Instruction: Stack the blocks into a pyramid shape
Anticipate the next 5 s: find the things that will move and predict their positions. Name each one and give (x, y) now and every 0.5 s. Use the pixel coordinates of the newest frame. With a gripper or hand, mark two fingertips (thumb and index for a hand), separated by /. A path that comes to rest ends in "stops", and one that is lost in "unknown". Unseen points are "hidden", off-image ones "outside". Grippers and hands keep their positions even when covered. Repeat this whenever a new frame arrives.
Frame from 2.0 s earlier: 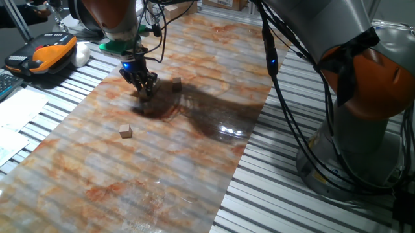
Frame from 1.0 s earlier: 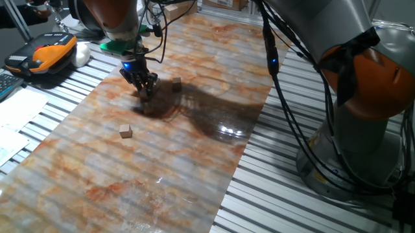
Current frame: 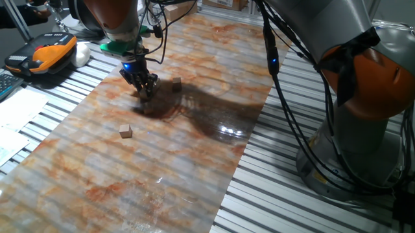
gripper: (143, 94)/(149, 96) (142, 94)/(149, 96) (142, 94)/(149, 96) (140, 93)/(151, 97) (139, 92)/(150, 96) (134, 90)/(150, 95) (130, 93)/(146, 99) (129, 97)/(146, 103) (127, 100)/(144, 105) (124, 101)/(141, 107) (123, 103)/(141, 107)

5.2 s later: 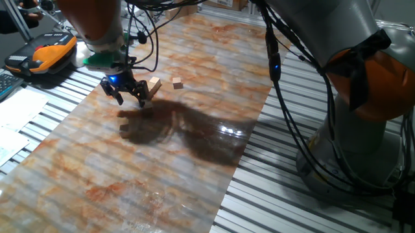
gripper: (123, 104)/(142, 106) (124, 105)/(143, 104) (131, 103)/(145, 101) (134, 104)/(148, 100) (136, 104)/(150, 101) (138, 106)/(153, 103) (140, 108)/(154, 104) (140, 109)/(154, 106) (140, 110)/(154, 107) stops

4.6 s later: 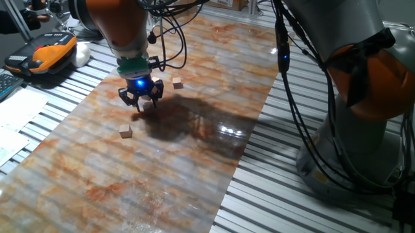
small wooden cube: (148, 107) (147, 107) (145, 100) (145, 93) (144, 88) (143, 85) stops
human hand: (47, 16)/(50, 19) (47, 16)/(50, 19) (45, 10)/(47, 14) (45, 6)/(47, 10) (44, 4)/(47, 8) (44, 3)/(46, 7) (43, 3)/(45, 7) stops
gripper: (140, 110)/(154, 107) (143, 110)/(151, 108) (142, 107)/(151, 105) (141, 95)/(150, 94) (141, 89)/(149, 89) (139, 85)/(147, 86) (139, 85)/(147, 86) (139, 84)/(147, 85) (134, 86)/(143, 85) (135, 86)/(143, 84) (137, 85)/(146, 83)

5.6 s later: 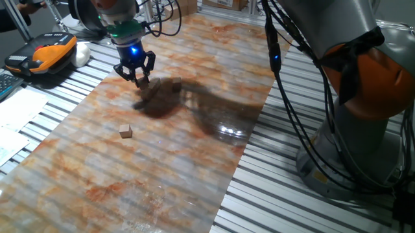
small wooden cube: (143, 83) (143, 80) (144, 78) (144, 77) (145, 76) (148, 75) (148, 75) (148, 76) (148, 76) (149, 77) (150, 79)
gripper: (139, 86)/(147, 83) (140, 84)/(147, 80) (141, 81)/(147, 77) (142, 80)/(147, 75) (144, 80)/(148, 74) (147, 78)/(150, 73) (148, 79)/(151, 73) (147, 79)/(151, 74) stops

